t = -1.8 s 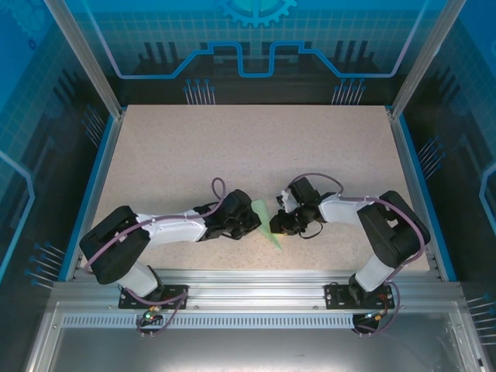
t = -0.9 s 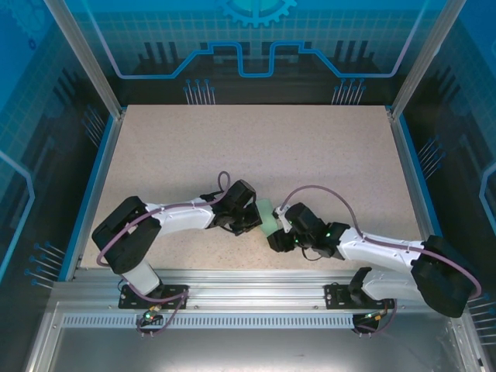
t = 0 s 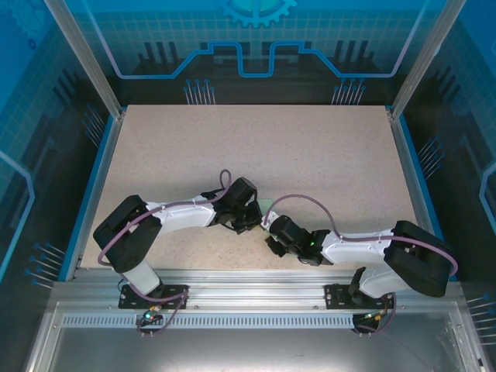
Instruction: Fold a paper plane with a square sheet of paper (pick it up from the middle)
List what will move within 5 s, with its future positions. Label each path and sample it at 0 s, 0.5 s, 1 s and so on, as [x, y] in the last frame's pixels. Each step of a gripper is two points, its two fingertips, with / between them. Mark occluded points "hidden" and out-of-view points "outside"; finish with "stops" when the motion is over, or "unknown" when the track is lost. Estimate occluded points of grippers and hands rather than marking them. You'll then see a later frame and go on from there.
robot's left gripper: [261, 223]/[261, 223] [261, 224]/[261, 223] [261, 222]/[262, 222] [261, 222]/[262, 222] [255, 221]/[267, 214] [257, 215]/[267, 209] [266, 219]/[275, 214] [274, 217]/[282, 213] [275, 215]/[282, 211] [274, 216]/[282, 213] [275, 212]/[287, 207]
robot's right gripper: [270, 236]/[274, 232] [270, 236]/[274, 232] [268, 237]/[273, 232] [269, 235]/[272, 232] [274, 232]/[274, 232] [276, 230]/[276, 230] [278, 228]/[278, 228] [279, 228]/[279, 228] [280, 230]/[282, 230] stops

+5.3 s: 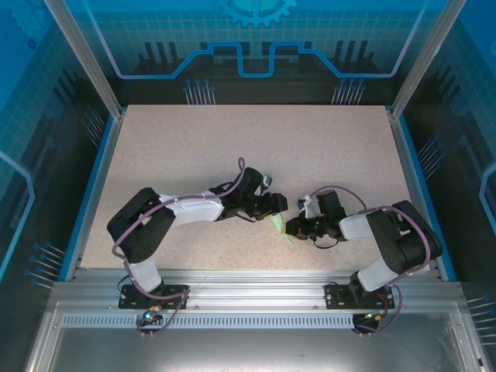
robot's right gripper: [283, 231]/[283, 231] [283, 231]/[283, 231] [288, 234]/[289, 234] [292, 236]/[293, 236] [285, 232]/[286, 232] [281, 233]/[282, 234] [286, 239]/[287, 240] [292, 246]/[294, 247] [281, 232]/[284, 233] [282, 239]/[283, 239] [282, 239]/[282, 239]

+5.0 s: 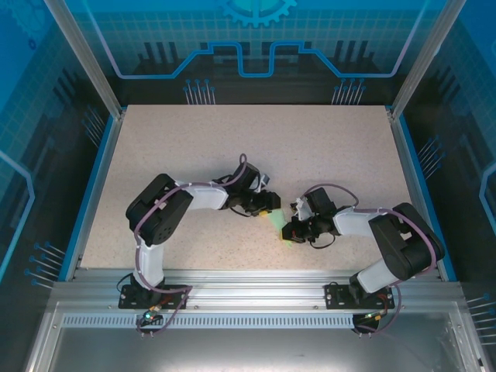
robot's left gripper: [270, 211]/[280, 208] [260, 196]/[269, 193] [251, 181]/[261, 177] [257, 210]/[270, 205] [261, 220]/[272, 216] [256, 228]/[259, 226] stops
robot's right gripper: [282, 239]/[282, 239] [281, 238]/[281, 238] [280, 238]/[281, 238] [287, 224]/[292, 224] [291, 222]/[299, 224] [282, 224]/[293, 225] [280, 220]/[293, 220] [272, 227]/[283, 226] [270, 231]/[280, 228] [271, 234]/[277, 232] [274, 233]/[280, 231]

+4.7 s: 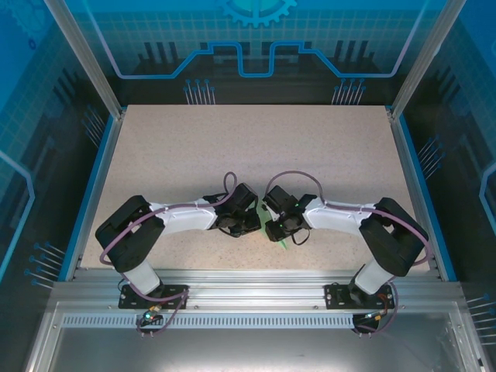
green folded paper plane: [268, 221] [270, 221] [270, 219] [270, 212] [270, 203] [270, 196] stops
robot's left gripper: [255, 228]/[257, 227] [255, 228]/[257, 227] [251, 225]/[258, 223] [228, 221]/[239, 217] [225, 224]/[237, 220] [225, 225]/[236, 221] [225, 225]/[236, 221] [222, 228]/[234, 223] [222, 228]/[234, 223] [220, 227]/[232, 223] [179, 206]/[199, 197]
robot's right gripper: [272, 234]/[277, 232] [276, 233]/[280, 231] [277, 231]/[278, 230] [276, 205]/[278, 204] [272, 205]/[278, 205] [273, 207]/[274, 207] [273, 206]/[275, 206] [273, 207]/[276, 206] [273, 207]/[277, 206] [269, 200]/[280, 199] [318, 171]/[346, 172]

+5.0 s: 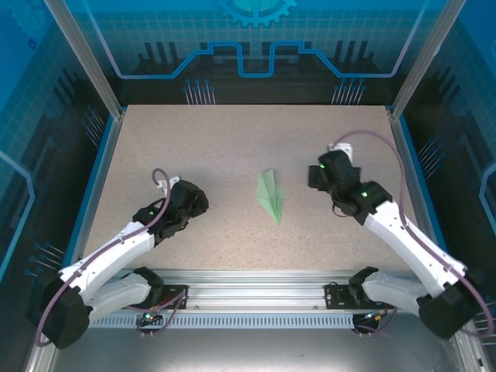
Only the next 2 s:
robot's left gripper: [180, 206]/[200, 198] [147, 190]/[175, 183] [156, 179]/[183, 176] stops
robot's right gripper: [316, 171]/[344, 172] [330, 190]/[357, 190] [318, 176]/[343, 172] stops

